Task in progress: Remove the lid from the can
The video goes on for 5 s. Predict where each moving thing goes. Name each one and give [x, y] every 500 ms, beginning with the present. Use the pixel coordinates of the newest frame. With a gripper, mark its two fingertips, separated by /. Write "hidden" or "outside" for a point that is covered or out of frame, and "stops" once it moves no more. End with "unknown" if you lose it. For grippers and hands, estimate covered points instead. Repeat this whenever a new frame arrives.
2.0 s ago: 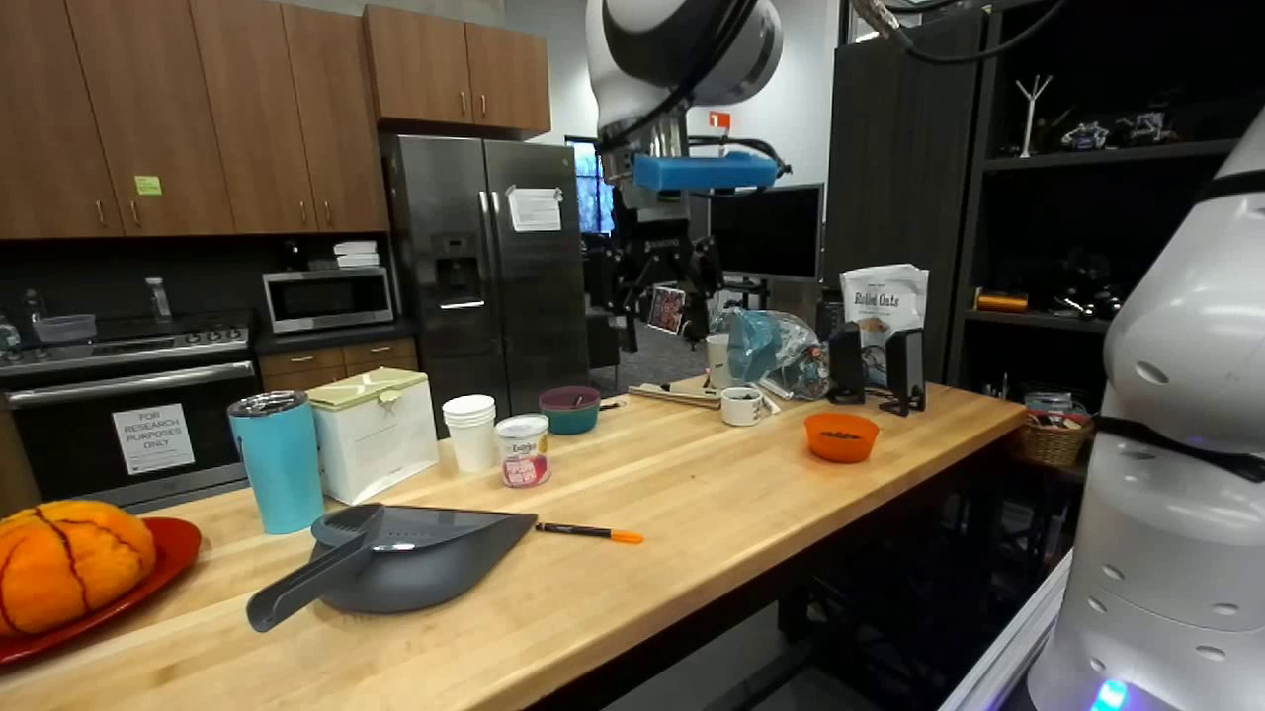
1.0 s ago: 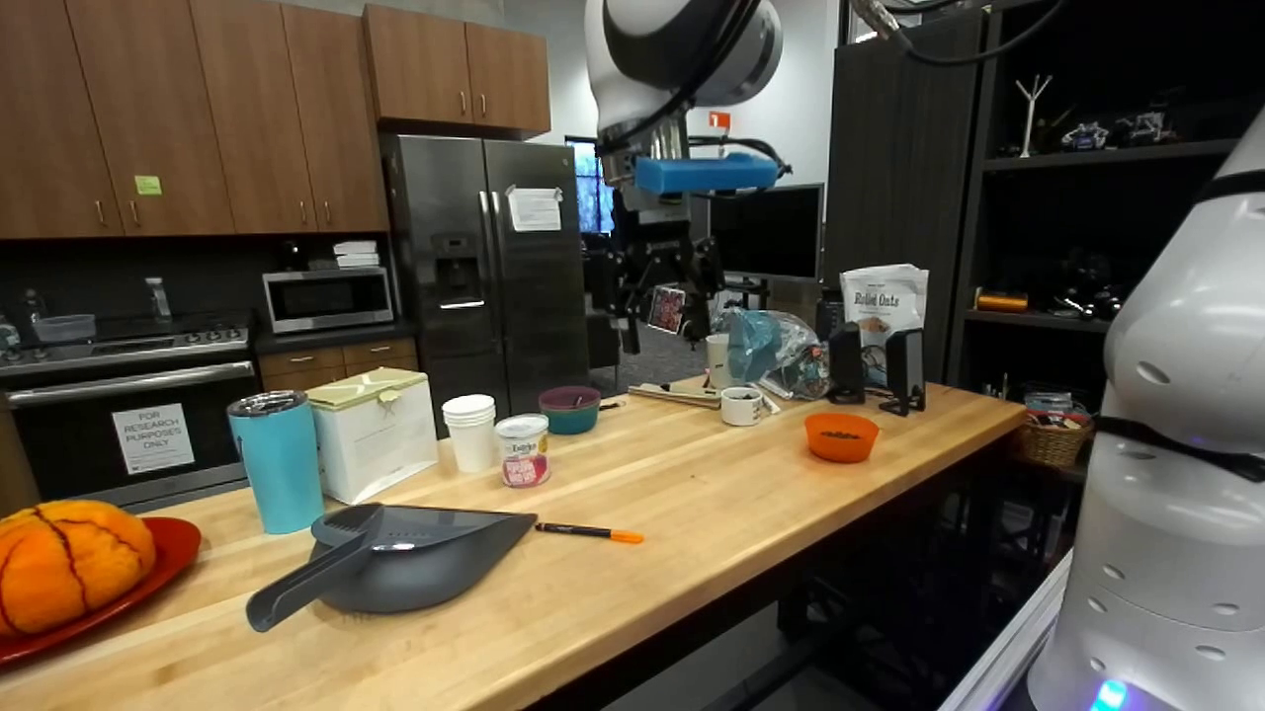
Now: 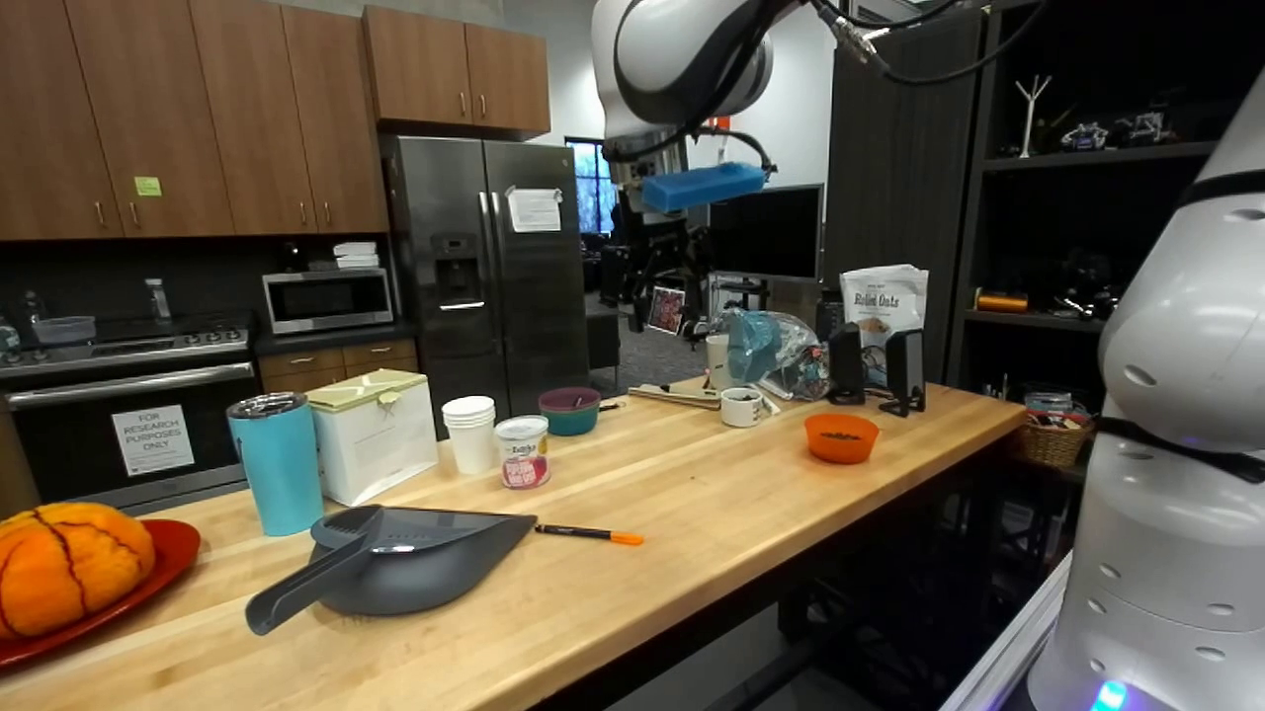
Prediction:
gripper: [692, 314]/[638, 334] [691, 319]/[637, 339] [702, 330]/[652, 353] [692, 331]/[644, 353] [673, 338]/[625, 356] [649, 344]/[599, 359] [622, 357]/[571, 368] [601, 384]/[548, 393] [586, 391]/[533, 398] [606, 387]/[556, 394] [605, 388]/[554, 395]

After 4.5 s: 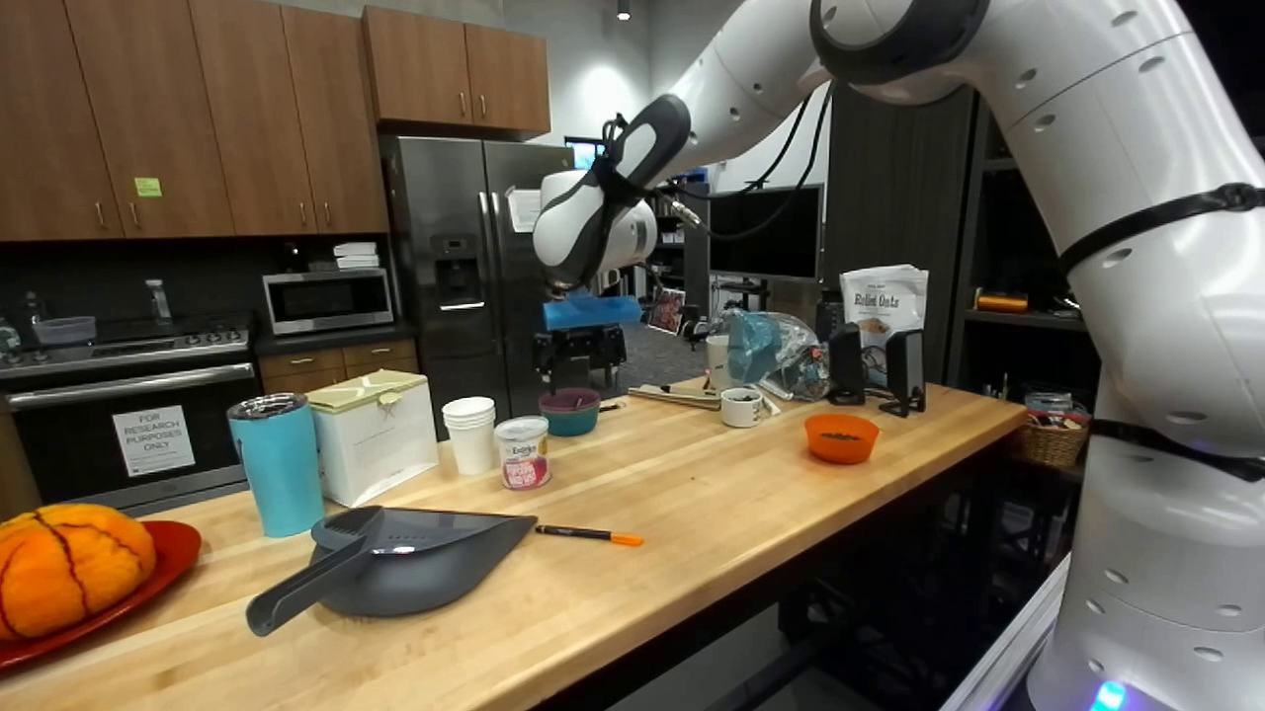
gripper: [606, 387]/[556, 394] [604, 388]/[554, 396] [602, 391]/[552, 400] [598, 394]/[547, 403] [586, 398]/[535, 407] [580, 406]/[528, 416] [578, 411]/[527, 420] [564, 418]/[540, 423] [554, 419]/[552, 419] stops

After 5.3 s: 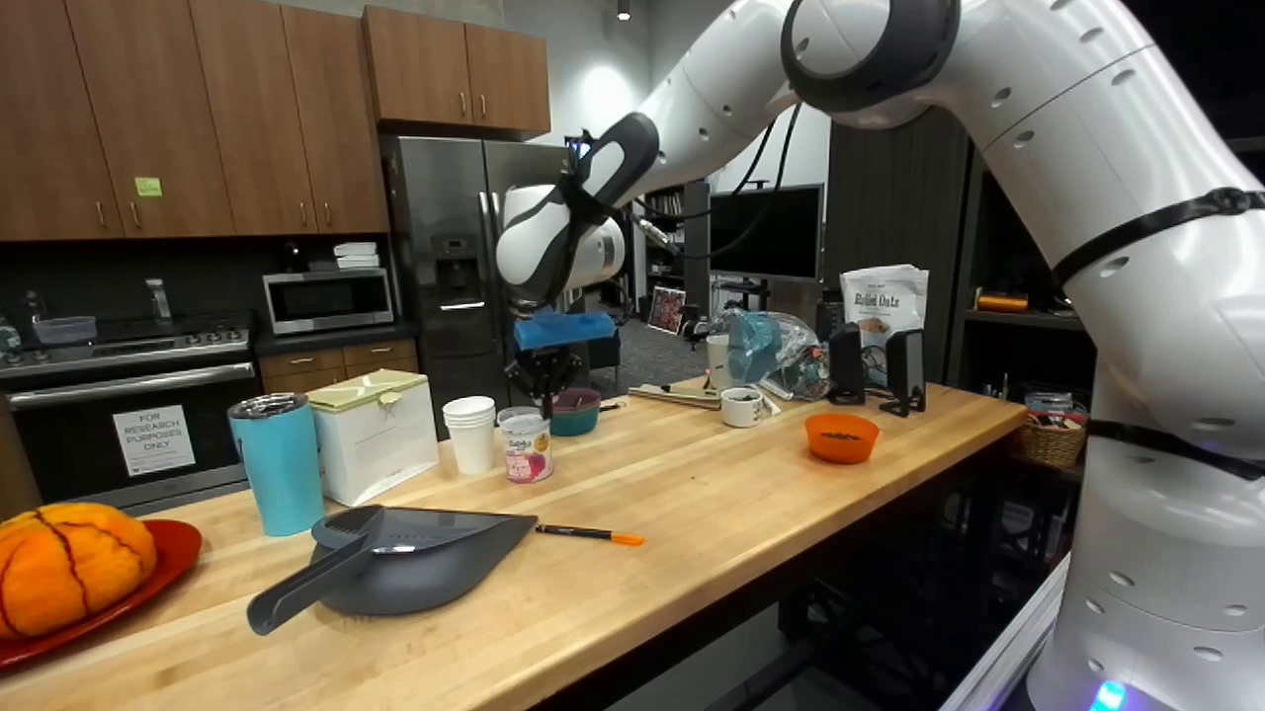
clear plastic lid: [520, 415] [527, 409] [575, 409] [644, 398] [714, 388] [776, 377] [813, 369] [848, 364] [850, 373] [834, 384] [818, 397]
gripper: [548, 417]/[547, 417] [556, 408]/[555, 408] [604, 402]/[603, 403] [663, 405]/[662, 405] [730, 393]/[729, 394] [792, 361]/[792, 362] [833, 341]/[832, 343] [863, 337]/[863, 338] [863, 349]/[863, 350] [848, 362]/[847, 363] [832, 377]/[831, 378]

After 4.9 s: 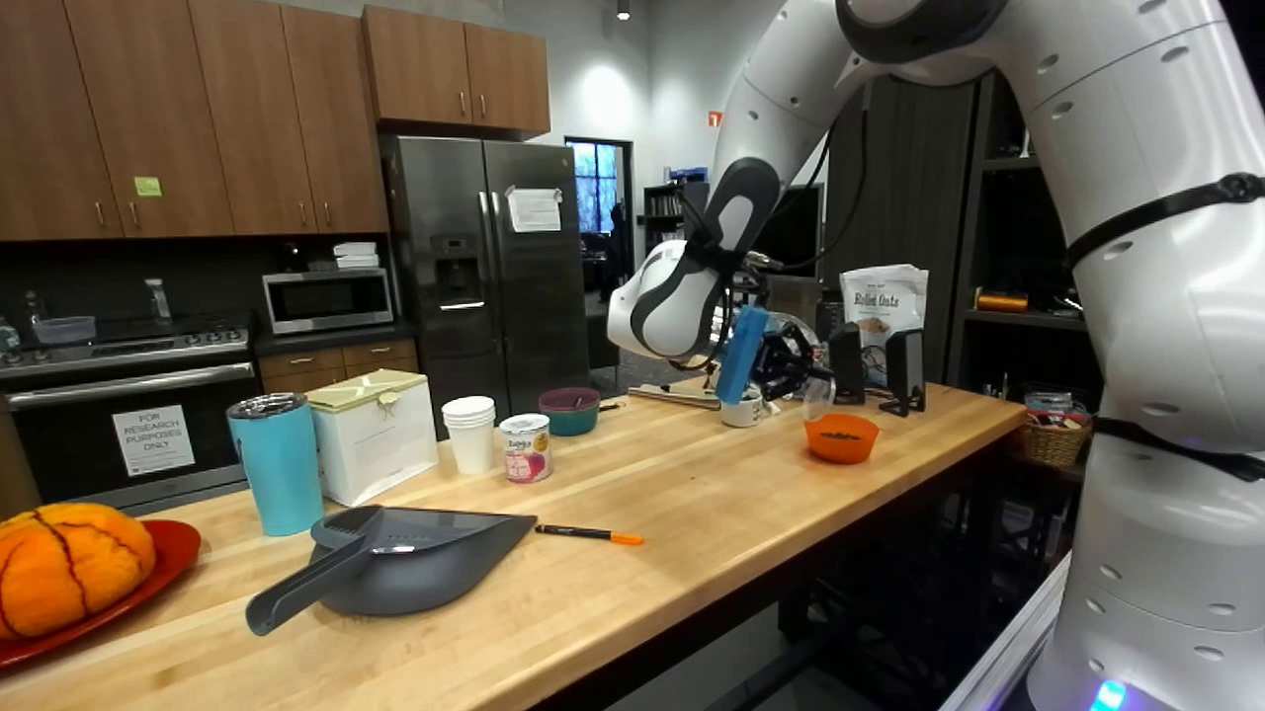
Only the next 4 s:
clear plastic lid: [818, 397] [816, 401] [808, 412] [799, 424] [794, 431] [788, 441] [780, 456] stops
gripper: [832, 376]/[832, 377] [831, 377]/[830, 378] [822, 388]/[822, 389] [815, 401]/[815, 402] [813, 406]/[812, 407] [810, 403]/[804, 413] [811, 392]/[793, 424] [809, 391]/[783, 434] [767, 403]/[731, 440]

